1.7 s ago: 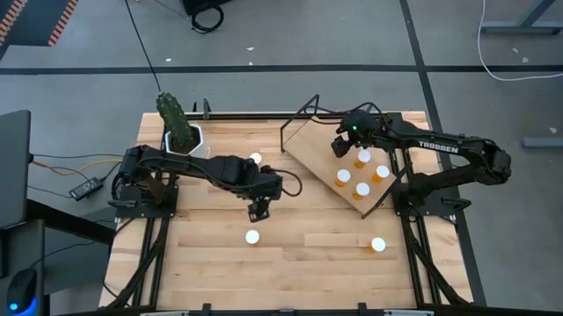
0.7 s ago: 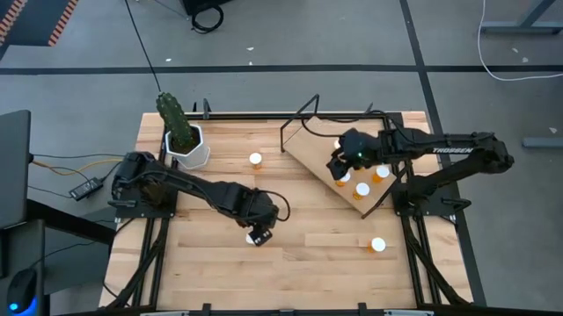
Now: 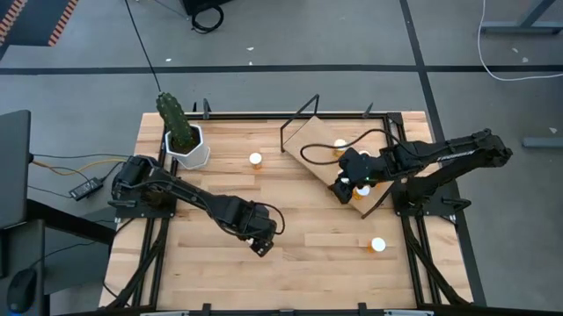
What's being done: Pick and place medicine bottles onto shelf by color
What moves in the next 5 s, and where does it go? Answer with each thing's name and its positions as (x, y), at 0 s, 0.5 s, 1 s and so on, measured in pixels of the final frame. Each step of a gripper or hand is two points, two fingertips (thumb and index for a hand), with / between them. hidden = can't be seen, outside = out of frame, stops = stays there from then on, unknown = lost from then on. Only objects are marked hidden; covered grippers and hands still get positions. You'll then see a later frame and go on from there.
robot's left gripper: (248, 231)/(260, 243) (248, 231)/(261, 242) (246, 229)/(259, 240) (250, 237)/(262, 249) (253, 233)/(265, 246) (257, 236)/(267, 247) (256, 238)/(265, 250) (257, 236)/(264, 246) (270, 212)/(274, 223) (275, 192)/(278, 203) (275, 191)/(278, 203)

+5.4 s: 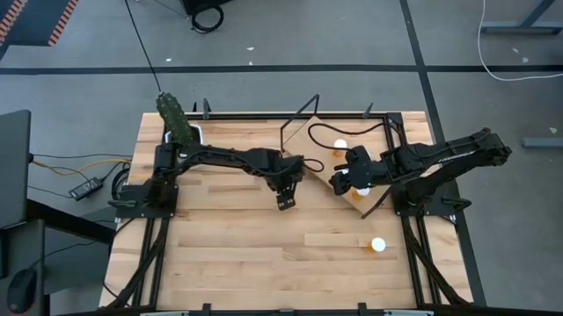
robot's left gripper: (285, 188)/(288, 199) (291, 186)/(296, 197) (295, 181)/(301, 192) (286, 179)/(293, 190) (288, 173)/(294, 184) (282, 170)/(297, 175) (285, 178)/(303, 184) (286, 177)/(303, 183) (286, 179)/(302, 185) (285, 183)/(300, 189) (288, 187)/(298, 191)
robot's right gripper: (330, 181)/(343, 176) (333, 186)/(344, 176) (342, 177)/(351, 165) (343, 178)/(352, 165) (336, 180)/(347, 168) (334, 184)/(346, 174) stops

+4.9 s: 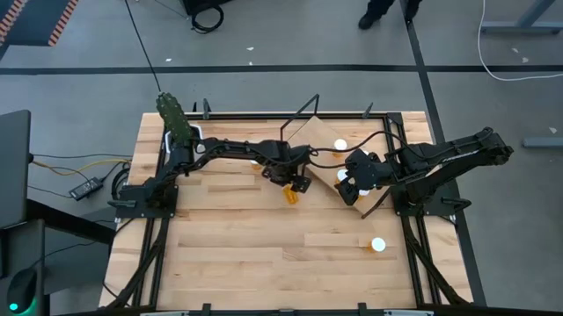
orange medicine bottle with white cap: (289, 194) (296, 196) (294, 196) (294, 196) (295, 196) (294, 196) (294, 196) (293, 195) (294, 194) (304, 186) (314, 175)
human hand on the left: outside outside outside (489, 35)/(484, 39) (536, 38)/(531, 43) (554, 30)/(548, 34) (541, 28)/(534, 33) (533, 29)/(525, 35) (526, 30)/(517, 37) (528, 29)/(519, 36) (531, 28)/(523, 34)
robot's left gripper: (285, 187)/(297, 192) (293, 184)/(300, 187) (280, 187)/(295, 190) (282, 193)/(302, 195) (282, 196)/(302, 198) (282, 191)/(301, 192) (284, 193)/(299, 194) (285, 197)/(297, 197) (290, 195)/(299, 197) (297, 186)/(305, 191) (310, 173)/(315, 182)
robot's right gripper: (335, 186)/(346, 174) (336, 186)/(347, 174) (337, 186)/(347, 173) (337, 185)/(346, 172) (337, 185)/(346, 171) (337, 184)/(346, 170) (336, 184)/(346, 170) (338, 186)/(348, 172) (339, 187)/(349, 174) (340, 179)/(351, 166) (345, 175)/(357, 167)

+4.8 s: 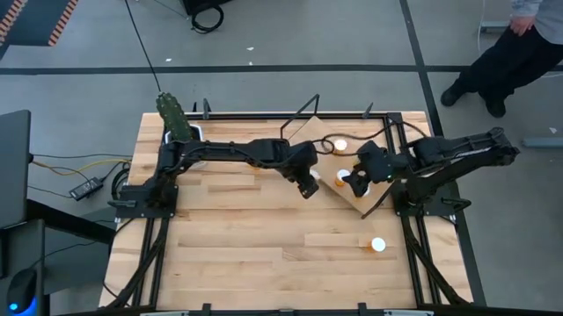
orange medicine bottle with white cap: (311, 177) (318, 170) (316, 170) (315, 170) (313, 169) (314, 170) (315, 170) (316, 170) (316, 169) (315, 167) (318, 162)
human hand on the left: (530, 29)/(521, 35) (534, 27)/(526, 33) (539, 26)/(531, 32) (543, 25)/(536, 31) (548, 25)/(541, 30) outside outside outside outside outside outside
human hand on the right: outside outside outside outside outside outside outside outside (470, 32)/(476, 37) (401, 33)/(407, 38) (361, 27)/(367, 32)
robot's left gripper: (306, 177)/(312, 185) (314, 167)/(318, 177) (314, 167)/(317, 177) (314, 166)/(317, 177) (311, 167)/(314, 178) (310, 167)/(313, 178) (315, 167)/(317, 178) (315, 167)/(317, 179) (315, 164)/(316, 176) (315, 160)/(318, 175) (295, 147)/(299, 166)
robot's right gripper: (342, 179)/(353, 168) (337, 171)/(348, 164) (319, 167)/(330, 164) (315, 169)/(325, 165) (314, 172)/(323, 165) (315, 169)/(324, 156) (313, 172)/(321, 158) (313, 172)/(321, 159) (311, 171)/(319, 160) (311, 169)/(317, 161) (313, 160)/(320, 152)

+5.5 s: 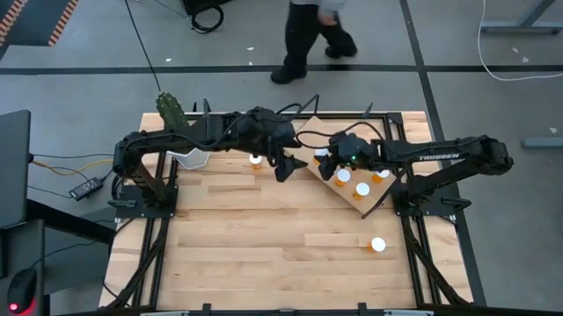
human hand on the right: (320, 21)/(327, 25) outside (198, 16)/(205, 20) (135, 26)/(144, 29) (58, 46)/(67, 48) (3, 56)/(11, 58) outside outside outside outside outside
robot's left gripper: (300, 146)/(306, 163) (301, 151)/(309, 167) (302, 150)/(311, 165) (302, 150)/(311, 165) (301, 151)/(309, 166) (258, 143)/(271, 155) (252, 149)/(263, 162) (249, 151)/(259, 167) (245, 155)/(254, 170) (250, 157)/(257, 173) (254, 158)/(261, 174)
robot's right gripper: (315, 156)/(324, 148) (321, 162)/(329, 155) (322, 163)/(330, 157) (321, 164)/(330, 157) (319, 164)/(330, 155) (319, 157)/(330, 146) (325, 142)/(337, 128) (329, 136)/(341, 123) (329, 139)/(342, 127) stops

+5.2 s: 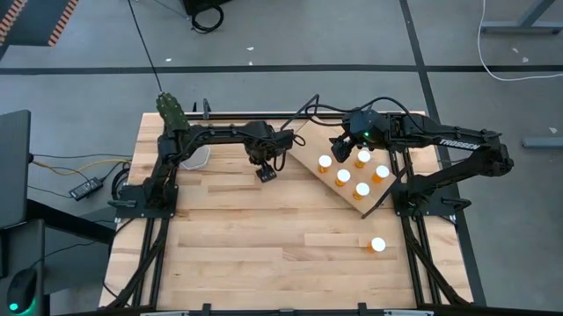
robot's left gripper: (255, 160)/(261, 173) (260, 170)/(264, 180) (272, 187)/(272, 198) (285, 176)/(287, 197) (274, 178)/(277, 199) (250, 182)/(257, 200) (238, 184)/(248, 201) (238, 186)/(248, 203) (238, 186)/(249, 203) stops
robot's right gripper: (330, 140)/(343, 128) (330, 139)/(342, 128) (330, 139)/(342, 128) (334, 149)/(344, 134) (332, 175)/(338, 159) (319, 204)/(318, 185) (310, 202)/(307, 183) (309, 197)/(304, 179) (309, 198)/(305, 181) (309, 195)/(307, 182) (305, 193)/(303, 181)

